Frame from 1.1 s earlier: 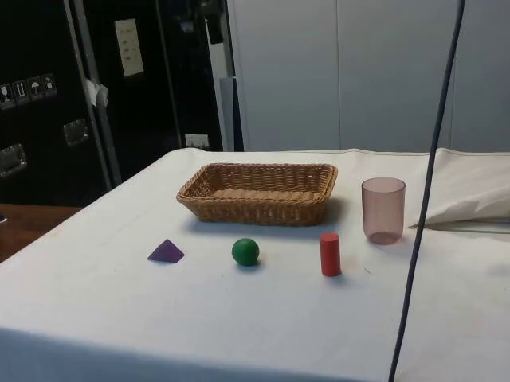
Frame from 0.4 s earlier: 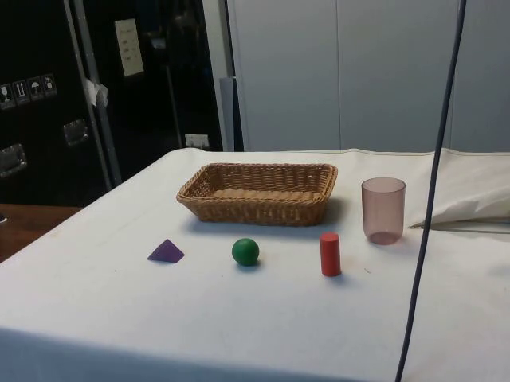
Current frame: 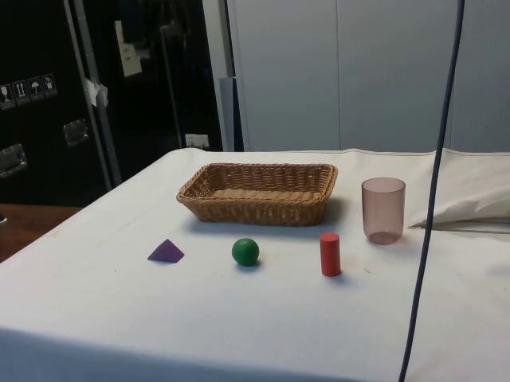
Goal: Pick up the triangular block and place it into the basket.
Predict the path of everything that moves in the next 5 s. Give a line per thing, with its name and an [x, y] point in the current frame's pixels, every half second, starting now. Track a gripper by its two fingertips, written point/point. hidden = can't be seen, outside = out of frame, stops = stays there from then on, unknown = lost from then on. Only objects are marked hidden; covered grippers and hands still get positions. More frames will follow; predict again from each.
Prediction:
purple triangular block: [166, 252] [166, 252] [166, 252] [166, 252] [166, 252] [166, 252] [166, 252] [166, 252] [165, 251] [164, 251] [162, 233]
robot gripper: [143, 83]/[175, 68] [135, 113]/[166, 95] [132, 145]/[162, 126] [133, 174]/[162, 154] [138, 197]/[166, 175] [143, 216]/[169, 194] [148, 236]/[173, 212] [153, 249]/[174, 226] [157, 251]/[172, 235] [161, 254]/[170, 243] [160, 237]/[167, 230]

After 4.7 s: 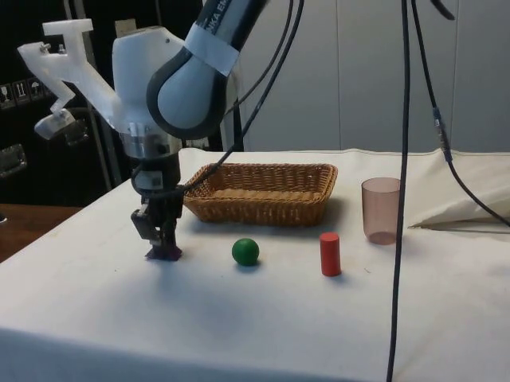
purple triangular block: [164, 251] [161, 222] [157, 193] [178, 188] [199, 183] [220, 178] [240, 175] [254, 179] [257, 190] [254, 193] [255, 200]
robot gripper: [163, 255]/[169, 247] [159, 225]/[166, 218] [155, 196]/[163, 189] [176, 191]/[182, 184] [197, 186]/[202, 179] [218, 181]/[223, 175] [238, 178]/[243, 172] [252, 182]/[257, 176] [254, 193]/[262, 181] [249, 192]/[264, 170] [245, 177]/[261, 157]

